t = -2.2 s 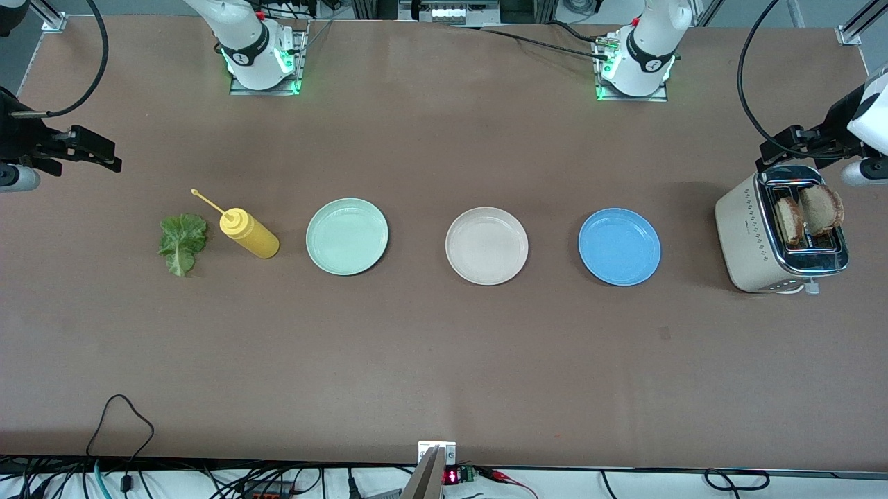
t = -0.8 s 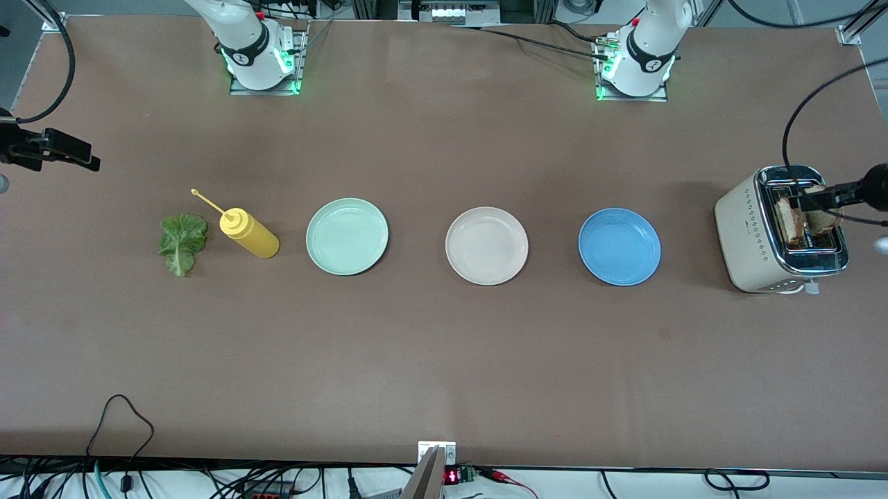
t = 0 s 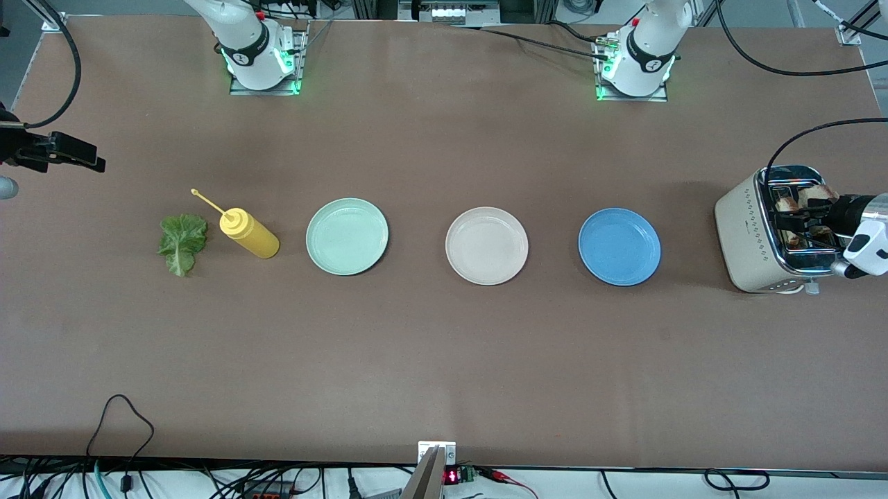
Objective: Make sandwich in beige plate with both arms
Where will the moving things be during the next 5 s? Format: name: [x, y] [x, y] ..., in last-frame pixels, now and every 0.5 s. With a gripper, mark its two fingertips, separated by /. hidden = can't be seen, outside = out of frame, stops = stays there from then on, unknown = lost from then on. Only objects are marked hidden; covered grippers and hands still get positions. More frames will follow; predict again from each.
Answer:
bread slice: [788, 220] [788, 220] [789, 220] [797, 219] [798, 212] [715, 201] [632, 196] [553, 212] [502, 234] [485, 246] [480, 242]
robot's left gripper: [770, 215]/[807, 204] [775, 215]/[799, 208] [782, 214]/[795, 211] [795, 216]/[799, 215] [842, 183]/[845, 183] [761, 156]/[764, 157] [645, 182]/[647, 183] [566, 195]/[569, 196] [508, 219]/[510, 220] [490, 229]/[493, 229] [483, 223]/[485, 223]
robot's right gripper: [49, 167]/[102, 167] [46, 161]/[100, 161] [38, 152]/[92, 154] [47, 167]/[99, 168] [51, 170]/[102, 171] [56, 176]/[107, 177] [62, 180]/[111, 181] [84, 183]/[134, 181] [85, 183]/[135, 180] [110, 182]/[160, 175] [119, 190]/[169, 183]

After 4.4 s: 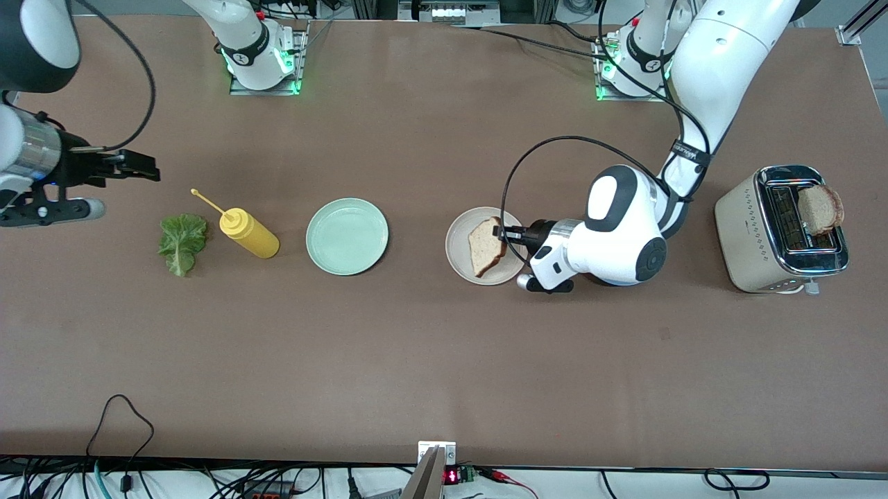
robot's left gripper: [494, 230]/[496, 230] [484, 224]/[486, 224] [482, 221]/[484, 221] [483, 222]/[485, 222] [494, 231]/[497, 231] [501, 239]/[519, 238] [522, 241]/[550, 241] [596, 257]/[631, 258] [682, 278]/[728, 277] [766, 264]/[820, 256] [778, 212]/[835, 207]
robot's right gripper: [103, 182]/[153, 176] [118, 189]/[168, 182] [123, 185]/[172, 177] [115, 183]/[165, 176] [112, 185]/[162, 179] [114, 186]/[164, 179] [116, 190]/[153, 174] [130, 211]/[156, 184] [163, 219]/[176, 183] [182, 223]/[189, 187] [206, 232]/[210, 196]

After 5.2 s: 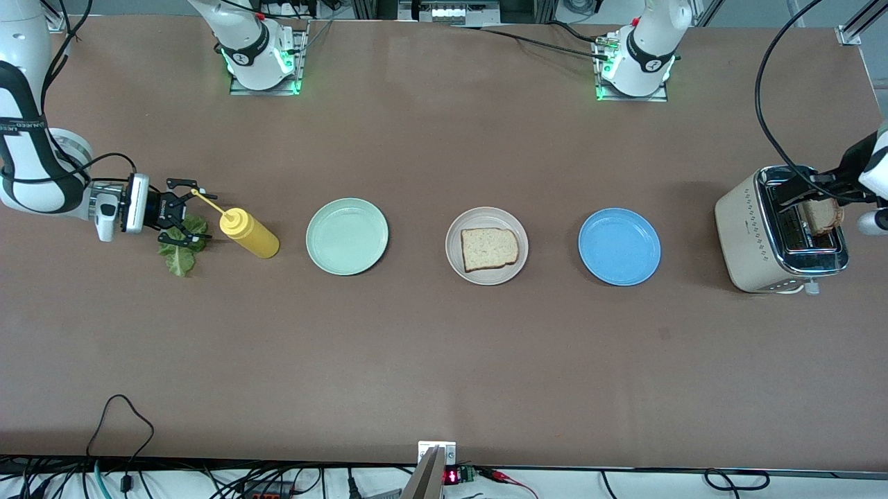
yellow mustard squeeze bottle: [248, 233] [248, 233] [252, 233] [253, 234] [253, 234] [253, 234] [253, 234] [253, 234] [253, 237] [256, 243] [281, 248]
robot's right gripper: [211, 235]/[216, 199] [231, 236]/[234, 199] [239, 237]/[243, 201] [242, 239]/[246, 203] [237, 245]/[242, 209] [233, 255]/[241, 219] [243, 255]/[250, 219] [252, 256]/[258, 221] [258, 250]/[262, 228] [256, 258]/[261, 235] [284, 260]/[289, 238]

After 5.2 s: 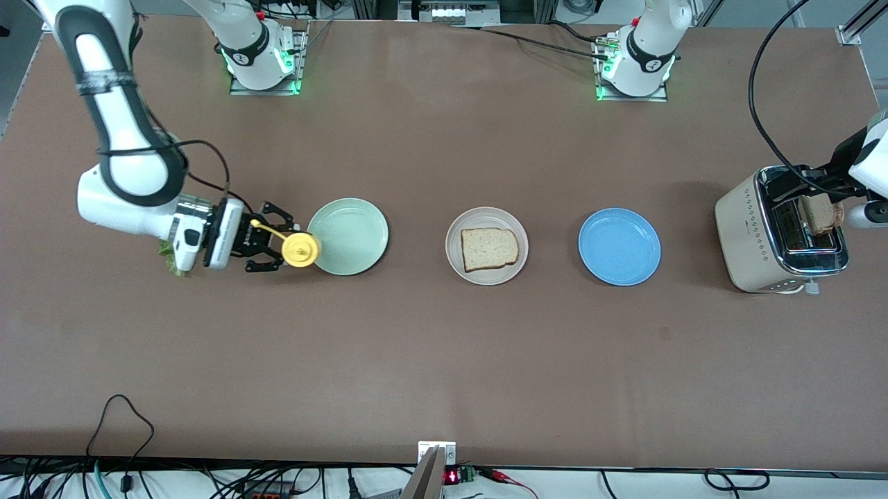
yellow mustard squeeze bottle: [298, 249] [336, 232] [377, 215] [420, 208] [432, 216] [437, 227] [436, 227] [425, 231] [398, 242] [332, 244] [271, 234]
robot's right gripper: [302, 259]/[309, 237] [334, 246]/[343, 224] [359, 224]/[369, 204] [400, 216]/[410, 197] [423, 225]/[432, 207] [429, 236]/[438, 219] [430, 236]/[438, 219] [422, 238]/[429, 221] [398, 251]/[409, 233] [316, 255]/[327, 233] [255, 247]/[262, 225]

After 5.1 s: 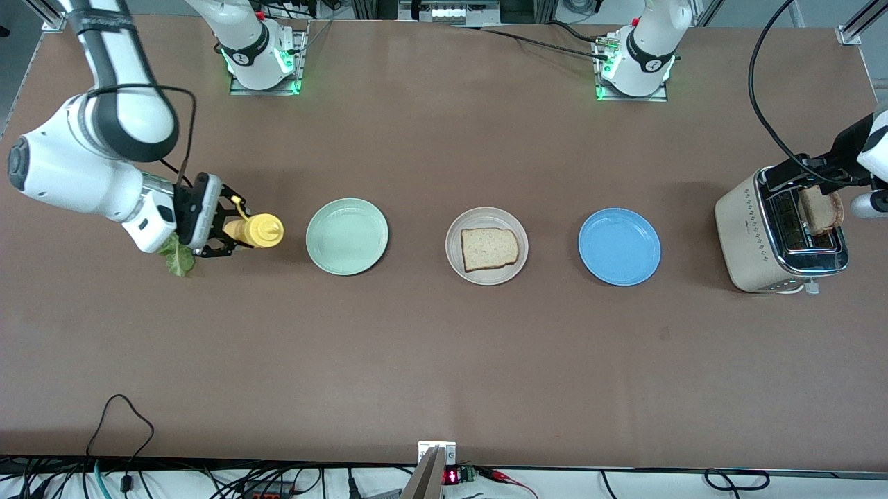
yellow mustard squeeze bottle: [255, 230] [250, 231] [253, 233] [257, 234] [249, 236] [244, 236] [240, 235] stops
robot's right gripper: [250, 246]/[256, 223] [245, 243]/[249, 222] [256, 246]/[259, 226] [261, 245]/[264, 227] [252, 246]/[255, 229] [246, 246]/[251, 229] [244, 251]/[251, 224] [243, 253]/[251, 222] [234, 253]/[243, 219] [224, 249]/[232, 215] [189, 249]/[199, 215]

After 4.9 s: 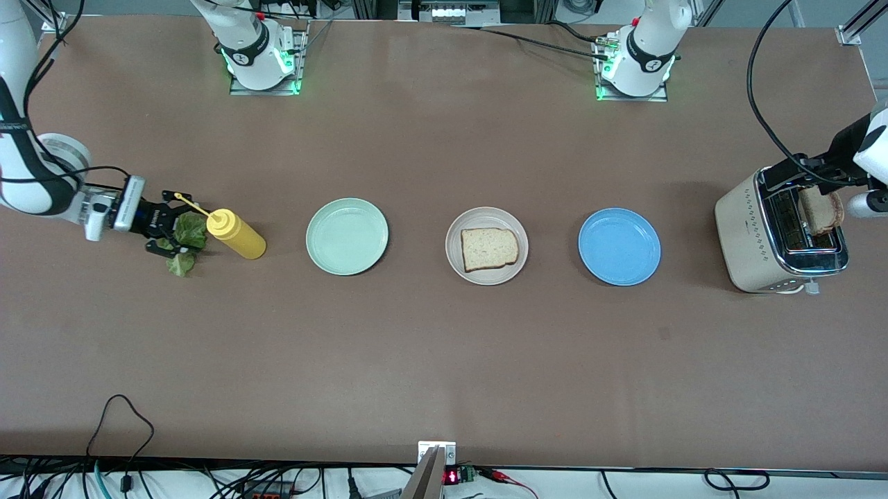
robot's right gripper: [201, 248]/[210, 215] [157, 248]/[170, 213] [108, 243]/[127, 208] [63, 232]/[90, 207] [71, 223]/[110, 217] [94, 227]/[135, 234] [125, 250]/[163, 255] [142, 257]/[180, 261] [152, 260]/[189, 263] [156, 261]/[189, 263] [162, 261]/[187, 262]

